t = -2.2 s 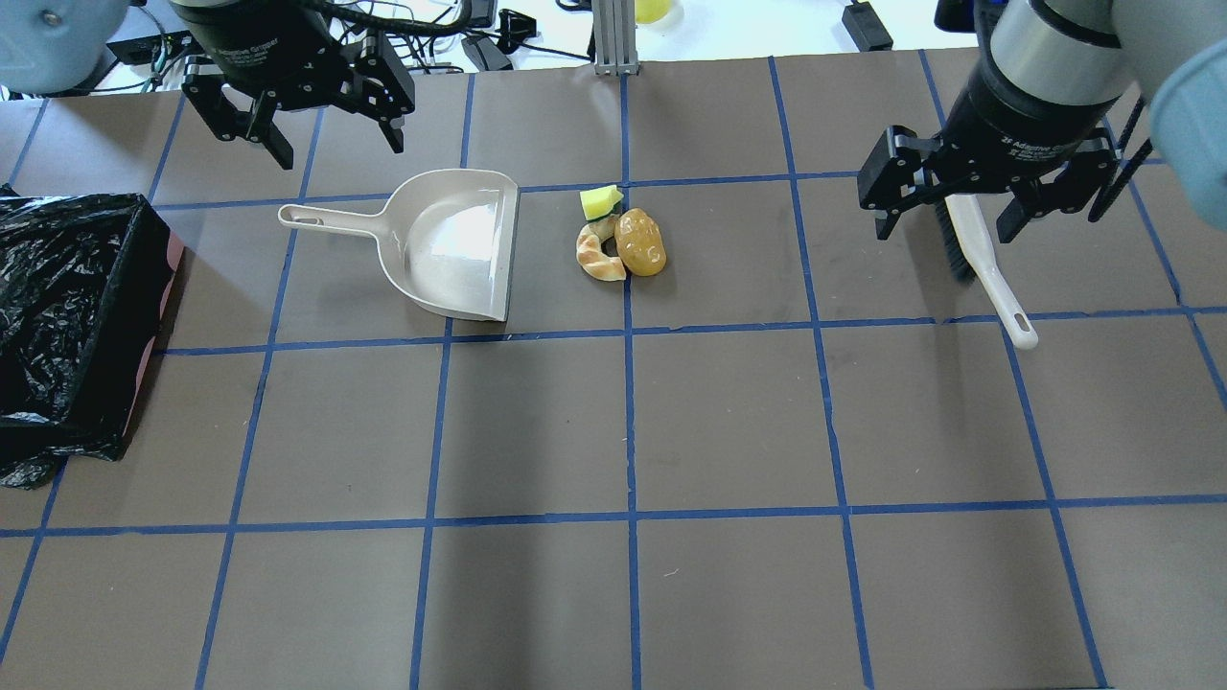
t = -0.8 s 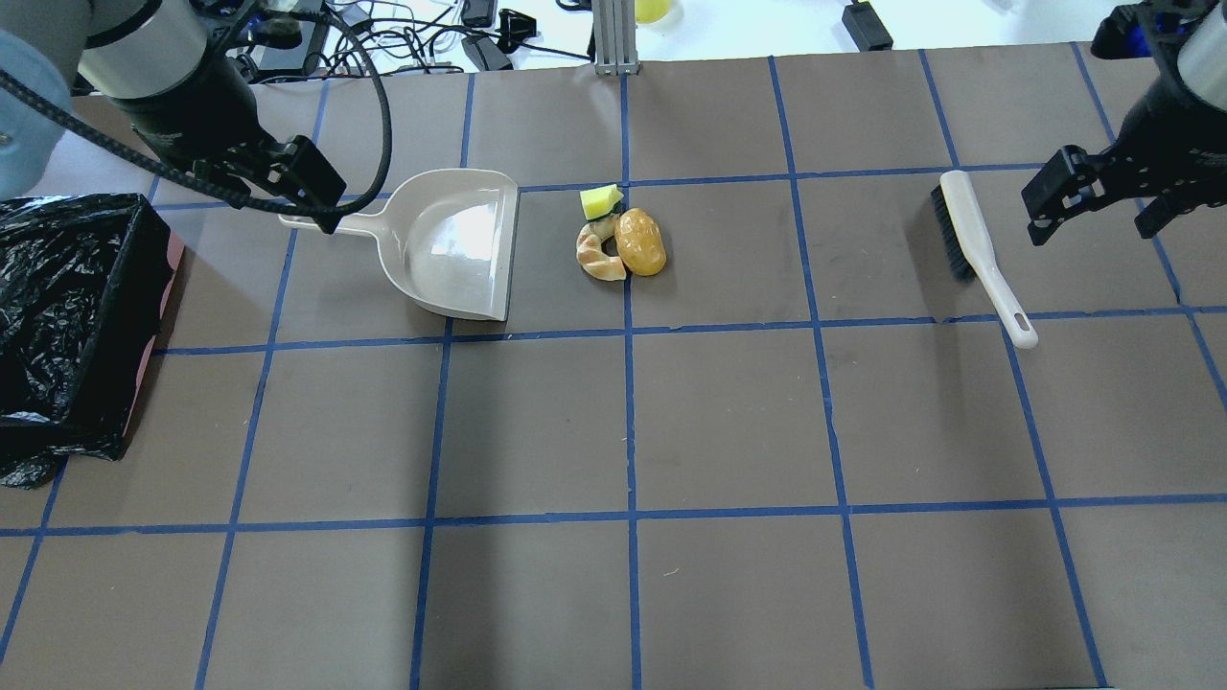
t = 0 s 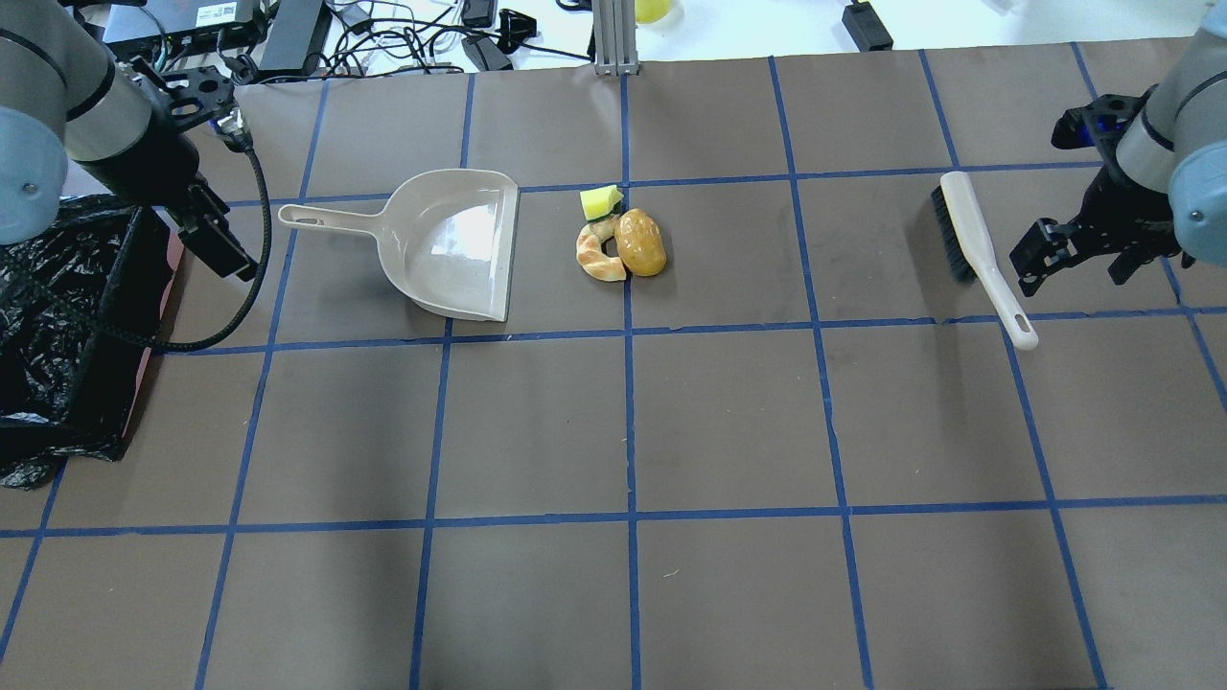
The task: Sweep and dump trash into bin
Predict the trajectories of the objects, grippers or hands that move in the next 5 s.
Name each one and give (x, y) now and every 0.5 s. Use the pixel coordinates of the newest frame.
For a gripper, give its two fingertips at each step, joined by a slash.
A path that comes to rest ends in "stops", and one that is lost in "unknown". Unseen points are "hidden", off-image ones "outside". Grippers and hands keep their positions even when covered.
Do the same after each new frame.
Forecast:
white hand brush with black bristles: (980, 249) (980, 249) (980, 249) (980, 249) (984, 251) (987, 253) (968, 238) (894, 230) (805, 239) (755, 244) (704, 248)
robot's left gripper: (233, 222)/(257, 279) (251, 204)/(247, 267) (273, 178)/(259, 239) (298, 179)/(286, 232) (319, 191)/(310, 242) (326, 202)/(317, 251) (334, 211)/(326, 253) (334, 217)/(328, 248) stops
robot's right gripper: (1019, 293)/(1100, 282) (993, 309)/(1066, 299) (990, 318)/(1060, 312) (989, 323)/(1051, 321) (992, 332)/(1042, 330) (1007, 340)/(1028, 339) (997, 325)/(1019, 323) (905, 311)/(927, 310) (799, 328)/(821, 328) (735, 332)/(757, 333) (695, 338)/(717, 339)

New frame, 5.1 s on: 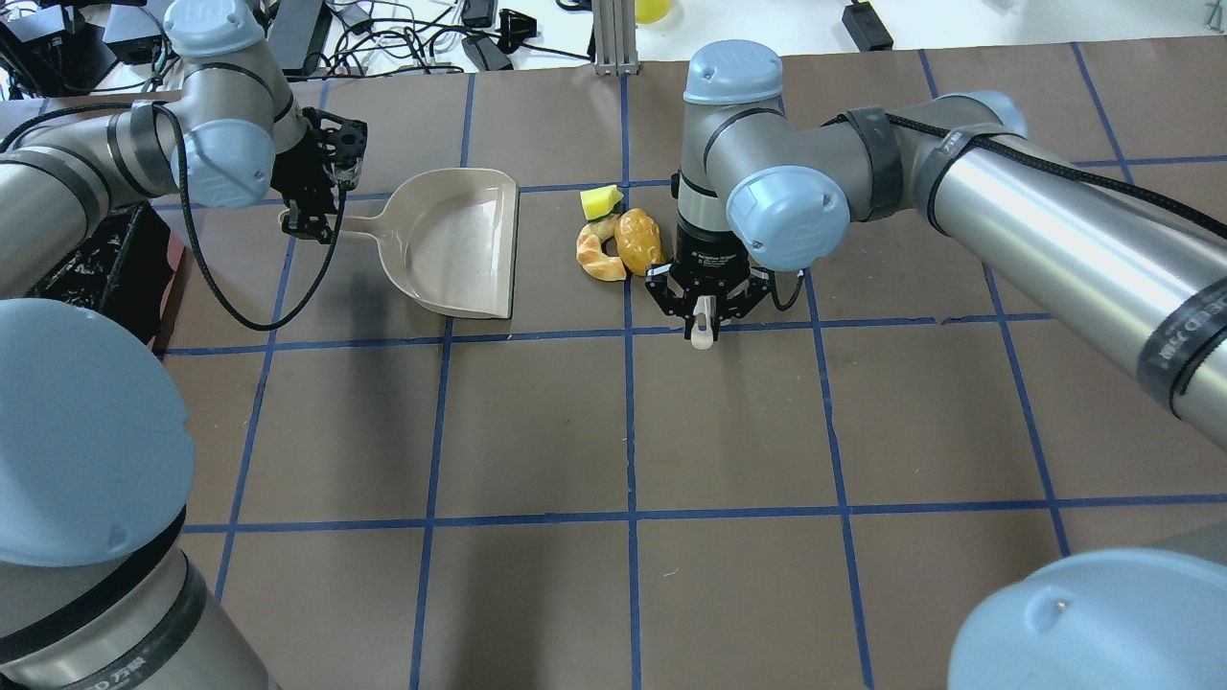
beige dustpan: (433, 240) (435, 242) (436, 245) (437, 245) (437, 245) (436, 245) (431, 244) (426, 244) (398, 241) (300, 238) (151, 242)
white hand brush with black bristles: (694, 249) (673, 245) (633, 240) (565, 241) (481, 247) (452, 247) (495, 242) (537, 236) (647, 218) (817, 202) (947, 206)
yellow sponge: (602, 201) (602, 201) (584, 196) hidden hidden hidden hidden (472, 215) (450, 213) (362, 209) (219, 211)
curved croissant: (598, 251) (597, 251) (570, 247) hidden hidden hidden hidden (410, 247) (385, 243) (294, 238) (148, 240)
golden-brown potato: (638, 241) (636, 240) (607, 238) hidden hidden hidden hidden (431, 272) (405, 271) (305, 272) (144, 281)
robot's left gripper: (335, 226)/(331, 244) (338, 224)/(333, 243) (336, 222)/(331, 240) (338, 221)/(333, 240) (339, 220)/(334, 239) (339, 219)/(335, 238) (339, 218)/(334, 237) (330, 215)/(325, 234) (293, 198)/(284, 218) (198, 198)/(186, 218) (39, 198)/(23, 219)
robot's right gripper: (691, 336)/(712, 337) (677, 321)/(697, 322) (628, 317)/(649, 319) (552, 317)/(572, 320) (475, 330)/(495, 334) (430, 334)/(452, 338) (440, 351)/(462, 356) (496, 351)/(518, 356) (663, 296)/(686, 299) (842, 282)/(866, 284) (971, 292)/(995, 291)

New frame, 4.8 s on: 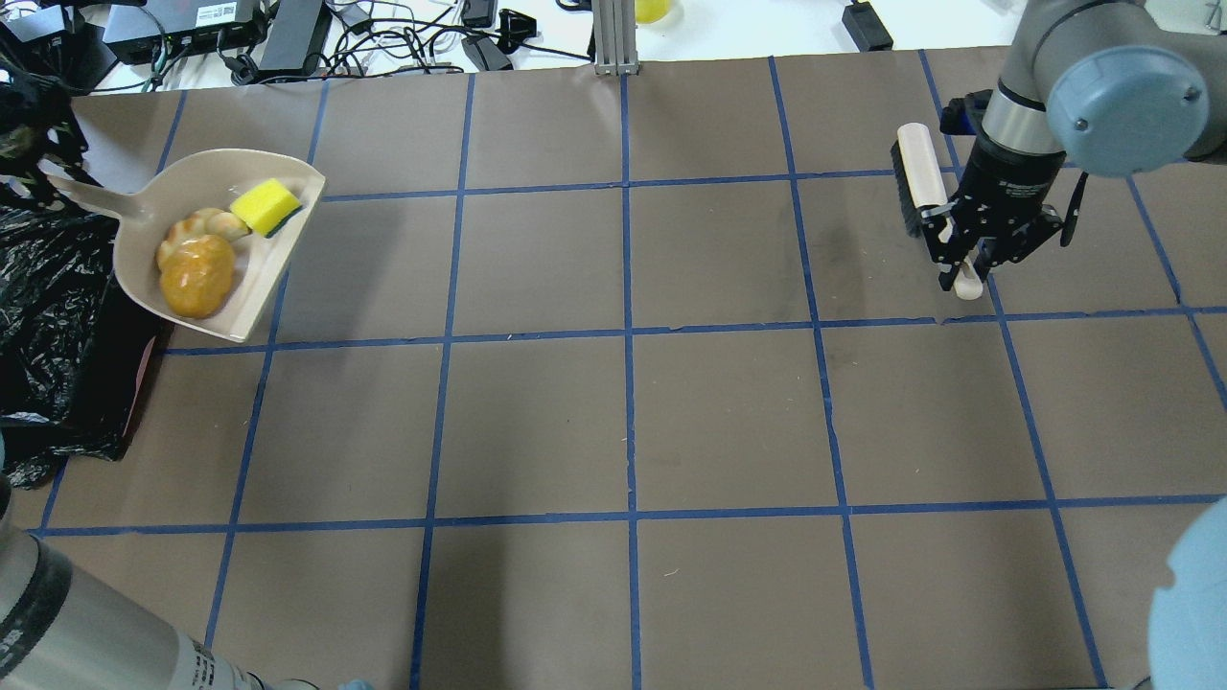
beige dustpan: (196, 236) (67, 253) (10, 250) (0, 252) (0, 249) (0, 243) (0, 229) (0, 216) (0, 225) (0, 219) (5, 200)
white hand brush with black bristles: (934, 201) (972, 215) (981, 226) (979, 232) stops
yellow sponge: (267, 205) (128, 222) (31, 249) (3, 271) (0, 269) (0, 256) (11, 262) (25, 272) hidden hidden hidden
curved croissant: (196, 236) (57, 248) hidden hidden hidden hidden hidden hidden (54, 357) stops
golden-brown potato: (197, 274) (41, 295) hidden hidden hidden hidden hidden hidden (39, 388) stops
robot's left gripper: (99, 196)/(85, 218) outside outside outside outside outside outside outside outside outside outside
robot's right gripper: (940, 286)/(964, 287) (996, 303)/(1019, 301) (1004, 313)/(1026, 312) (999, 318)/(1021, 316) (991, 312)/(1030, 309) (1001, 295)/(1082, 289) (1027, 267)/(1126, 268) (926, 257)/(1028, 258) (867, 256)/(965, 251) (865, 236)/(963, 230) (871, 226)/(970, 220)

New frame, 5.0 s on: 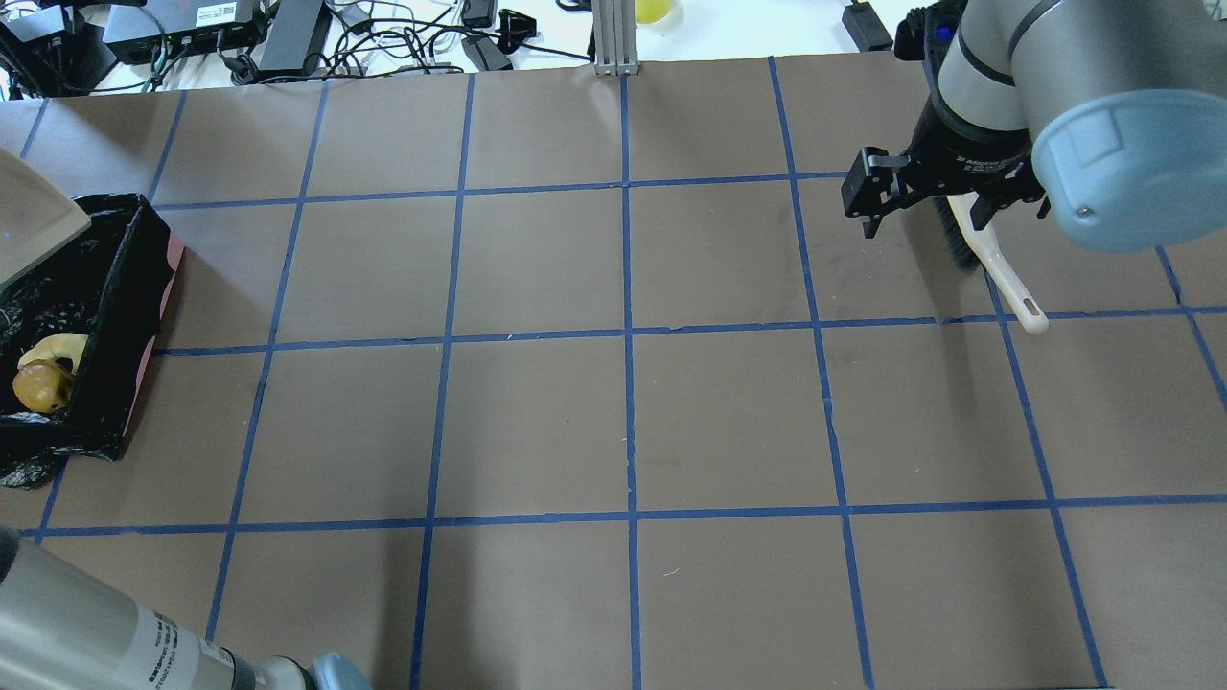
beige dustpan: (0, 203) (73, 158) (194, 119) (343, 108) (391, 143) (424, 204) (434, 227) (435, 233) (435, 238) (435, 243) (433, 249)
robot's left gripper: outside outside (104, 48)/(89, 72) (227, 76)/(219, 99) (268, 123)/(262, 143) (315, 185)/(309, 204) (332, 202)/(325, 220) (334, 207)/(327, 225) (333, 213)/(327, 231) stops
robot's right gripper: (871, 227)/(970, 221) (871, 225)/(971, 219) (870, 224)/(970, 218) (871, 221)/(971, 215) (873, 221)/(973, 216) (873, 220)/(974, 215) (844, 223)/(942, 221) (828, 230)/(923, 231) (840, 244)/(937, 244) (846, 251)/(944, 250) (846, 251)/(944, 250)

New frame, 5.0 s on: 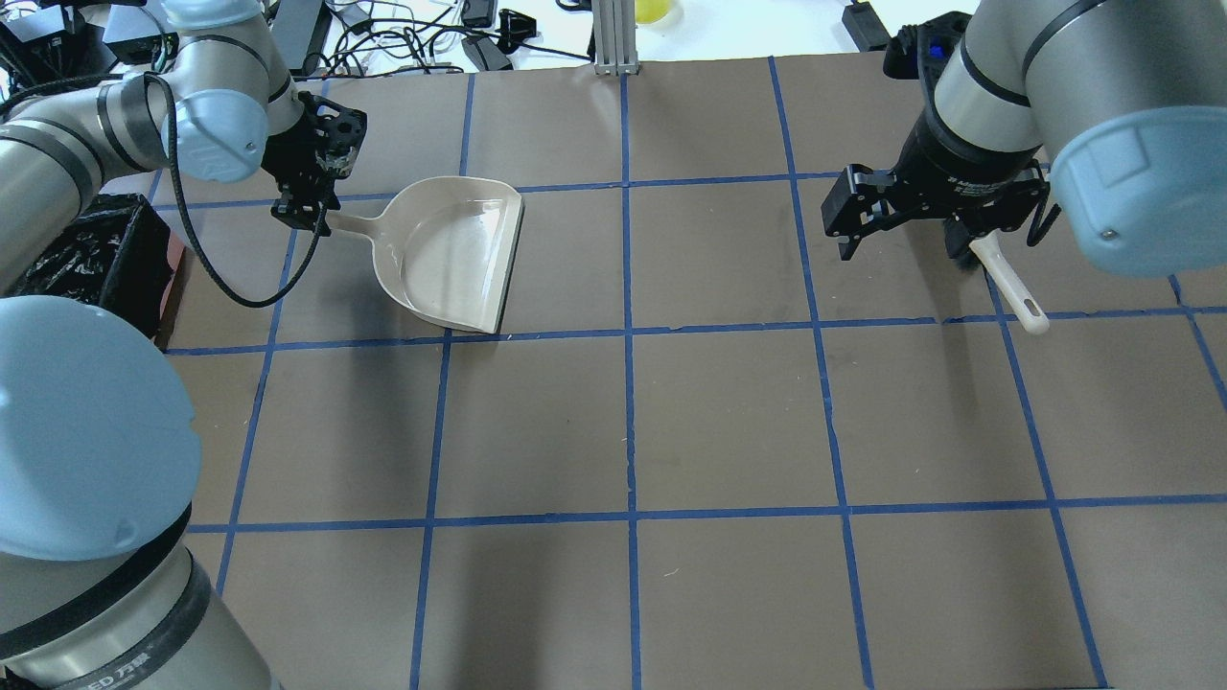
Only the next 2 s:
robot's left gripper: (333, 214)/(326, 235) (328, 181)/(315, 234) (330, 151)/(327, 209) (324, 133)/(347, 191) (287, 173)/(346, 217)

